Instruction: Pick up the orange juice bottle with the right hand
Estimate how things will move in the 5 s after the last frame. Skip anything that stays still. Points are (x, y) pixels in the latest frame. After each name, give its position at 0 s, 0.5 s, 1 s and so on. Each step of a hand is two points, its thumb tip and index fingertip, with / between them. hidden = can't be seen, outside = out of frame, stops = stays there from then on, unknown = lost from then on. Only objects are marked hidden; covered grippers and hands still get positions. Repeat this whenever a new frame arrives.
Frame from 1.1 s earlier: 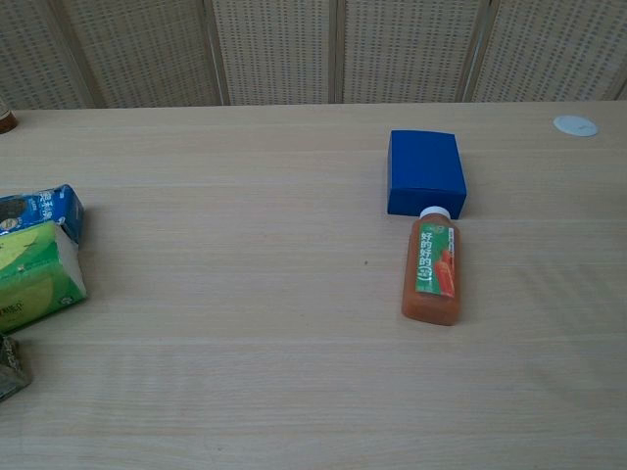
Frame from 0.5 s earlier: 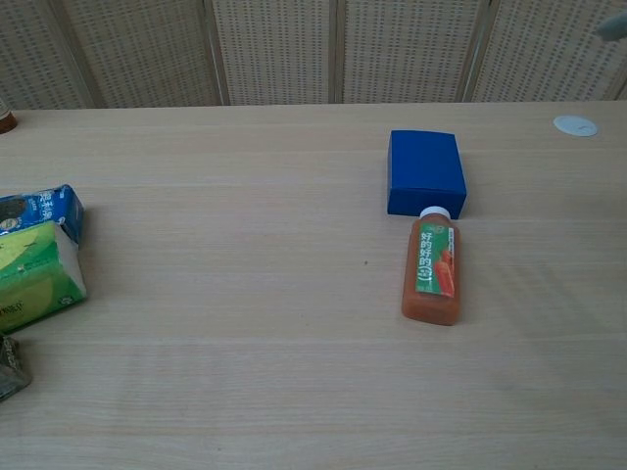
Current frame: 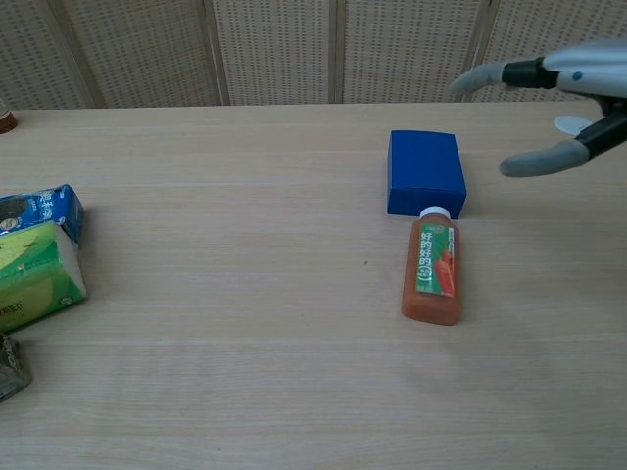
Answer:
orange juice bottle: (432, 267) (432, 267) (432, 267) (432, 267) (437, 268) (459, 269) (466, 270) stops
right robot hand: (503, 168)/(452, 89) (416, 191)/(373, 128) (396, 241)/(356, 190) (392, 263)/(362, 222) (417, 267)/(389, 230) (465, 252)/(439, 218) (495, 231)/(466, 199) (486, 241)/(438, 207) (495, 268)/(431, 227) (496, 286)/(430, 244) (486, 293)/(421, 251)

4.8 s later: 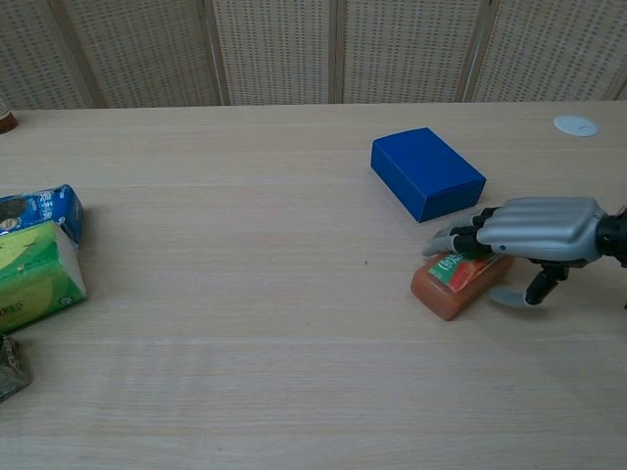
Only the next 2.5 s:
orange juice bottle: (466, 270) (476, 273) (486, 258) (513, 185) (540, 93) (539, 53)
right robot hand: (491, 294)/(424, 253) (478, 291)/(415, 250) (481, 275)/(423, 236) (502, 198)/(450, 159) (524, 106)/(480, 59) (522, 64)/(475, 15)

